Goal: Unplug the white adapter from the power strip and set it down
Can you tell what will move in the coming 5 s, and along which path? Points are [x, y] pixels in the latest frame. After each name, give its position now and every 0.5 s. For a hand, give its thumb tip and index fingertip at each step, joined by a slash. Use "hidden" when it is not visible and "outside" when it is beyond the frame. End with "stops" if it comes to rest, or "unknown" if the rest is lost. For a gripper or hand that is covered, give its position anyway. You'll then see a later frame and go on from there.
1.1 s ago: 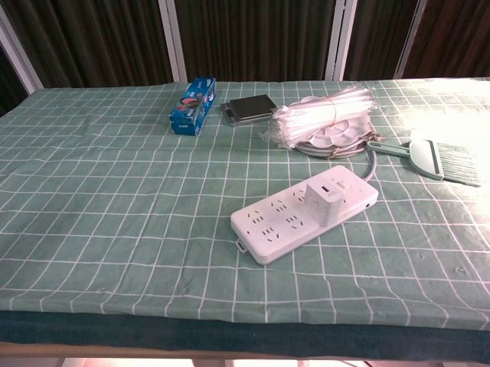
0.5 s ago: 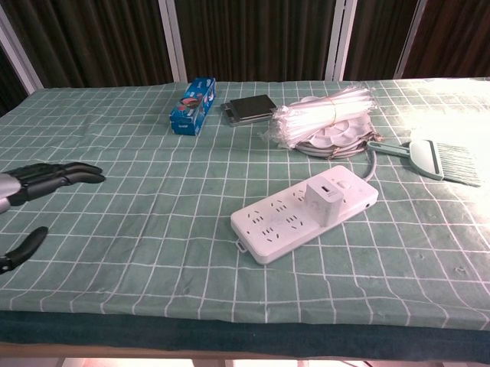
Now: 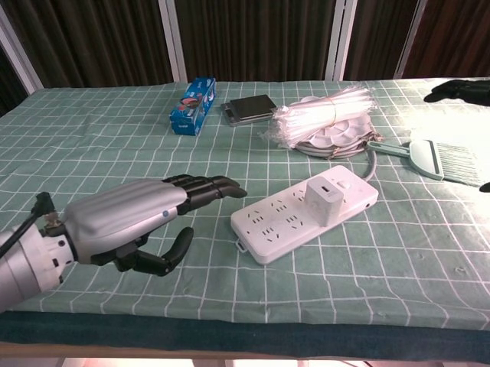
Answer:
white adapter: [324, 201] [324, 201] [324, 201] [324, 201] [323, 201] [322, 202] [321, 202] [320, 198] [319, 189] [372, 180] [450, 199]
left robot hand: [189, 229]/[247, 194] [237, 236]/[292, 208] [250, 254]/[301, 227] [254, 258]/[302, 234] [253, 259]/[301, 235] [251, 262]/[299, 239] [251, 265]/[299, 242] [252, 267]/[300, 243] [252, 268]/[300, 244] [244, 256]/[294, 233] [228, 237]/[279, 207]
right robot hand: [480, 189]/[424, 100] [433, 202]/[378, 121] [394, 216]/[338, 137] [351, 227]/[295, 151] [326, 233]/[285, 183] [321, 232]/[288, 193] [323, 230]/[294, 197] [321, 225]/[298, 198] [317, 217]/[297, 187] [370, 209]/[346, 180] [458, 227]/[411, 193]

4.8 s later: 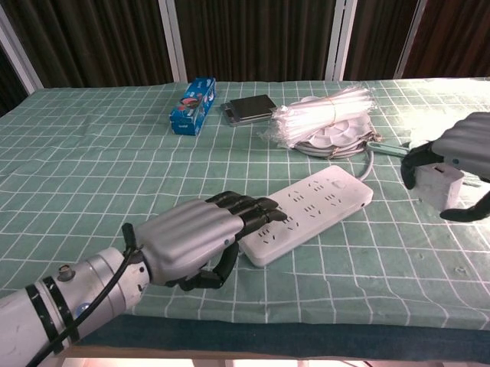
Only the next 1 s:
white adapter: [439, 187] [466, 218] [447, 231]
left robot hand: [234, 242]/[287, 218] [219, 231]/[266, 191] [106, 192]/[154, 139]
right robot hand: [440, 215]/[410, 188] [485, 245]/[412, 201] outside

